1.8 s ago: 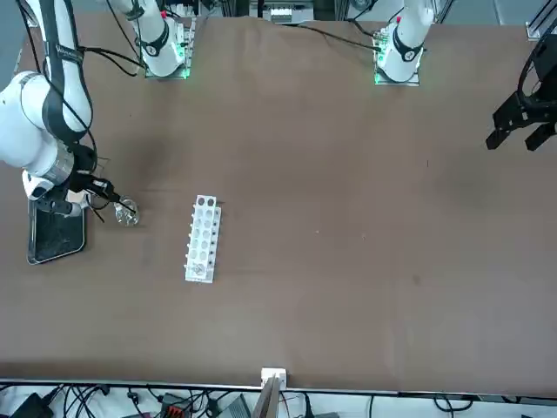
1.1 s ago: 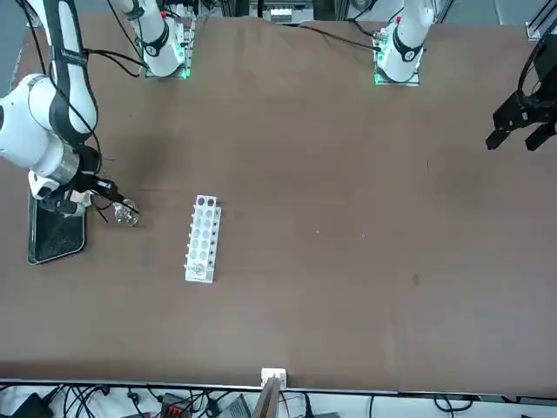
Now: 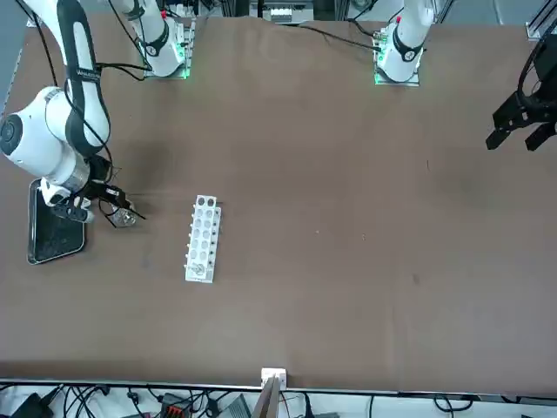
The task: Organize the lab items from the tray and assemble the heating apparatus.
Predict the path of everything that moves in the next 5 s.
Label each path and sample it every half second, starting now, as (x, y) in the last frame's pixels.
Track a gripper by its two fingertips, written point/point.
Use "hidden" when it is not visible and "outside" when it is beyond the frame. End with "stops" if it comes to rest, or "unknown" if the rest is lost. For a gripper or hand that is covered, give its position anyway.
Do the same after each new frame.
left gripper: (128, 208)/(131, 204) (130, 209)/(132, 205) (129, 211)/(131, 206) (127, 212)/(132, 207) (117, 210)/(128, 206) (96, 204)/(106, 200) (71, 197)/(81, 192) (53, 186)/(65, 180) (59, 180)/(72, 174) (71, 180)/(84, 174) (80, 182)/(92, 177)

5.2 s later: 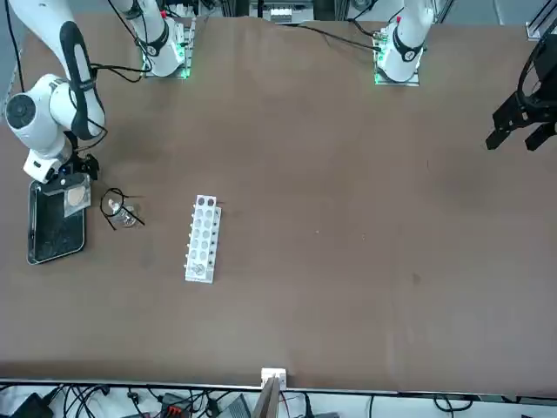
square wire gauze with white centre: (77, 192) (77, 193) (77, 194) (76, 195) (75, 197) (73, 201) (71, 205) (68, 210) (60, 213) (40, 213) (25, 212)
left gripper: (84, 183)/(97, 179) (86, 183)/(96, 179) (88, 183)/(95, 180) (90, 183)/(93, 182) (89, 185)/(91, 184) (86, 187)/(89, 186) (82, 190)/(85, 189) (77, 193)/(79, 192) (64, 195)/(66, 194) (40, 194)/(43, 193) (32, 193)/(35, 192)

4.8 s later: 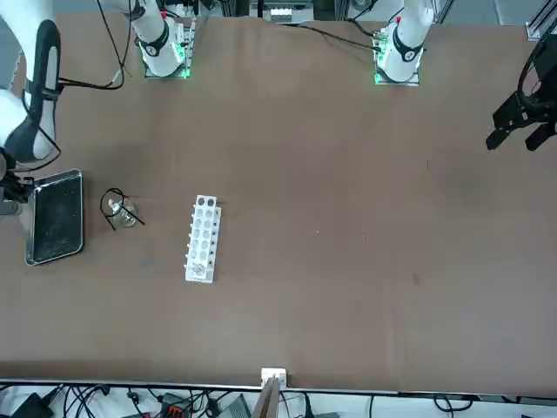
square wire gauze with white centre: (25, 212) hidden hidden (70, 212) (95, 212) (104, 206) (106, 200) stops
left gripper: (24, 192)/(27, 192) (40, 194)/(42, 193) (55, 196)/(58, 194) (70, 199)/(72, 196) (94, 200)/(94, 197) (106, 195)/(106, 192) (111, 190)/(111, 186) stops

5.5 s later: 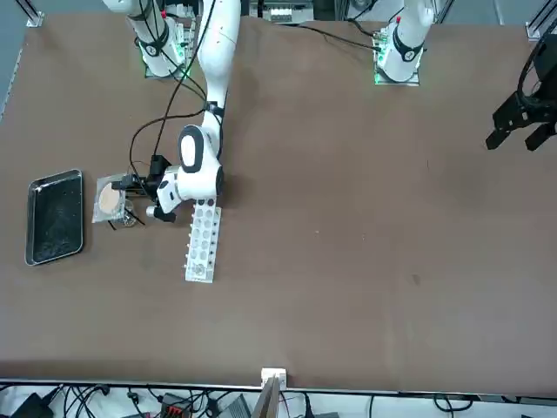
left gripper: (111, 187)/(111, 184) (110, 187)/(110, 184) (109, 188)/(109, 184) (111, 189)/(111, 184) (113, 184)/(112, 177) (103, 169)/(101, 159) (79, 165)/(76, 153) (70, 188)/(70, 175) (70, 194)/(72, 182) (64, 196)/(72, 187) (53, 195)/(67, 189)

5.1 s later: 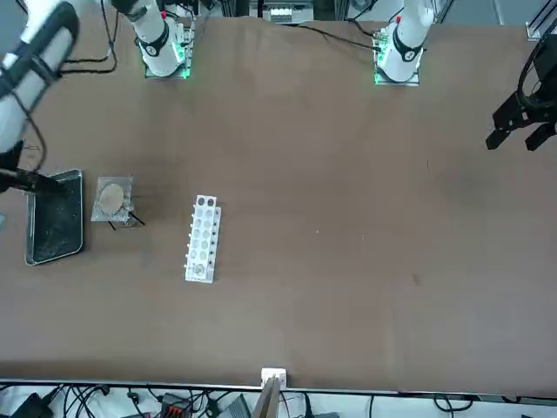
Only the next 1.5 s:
left gripper: (50, 195)/(65, 189) (21, 176)/(55, 172) (17, 152)/(57, 146) (28, 123)/(67, 121)

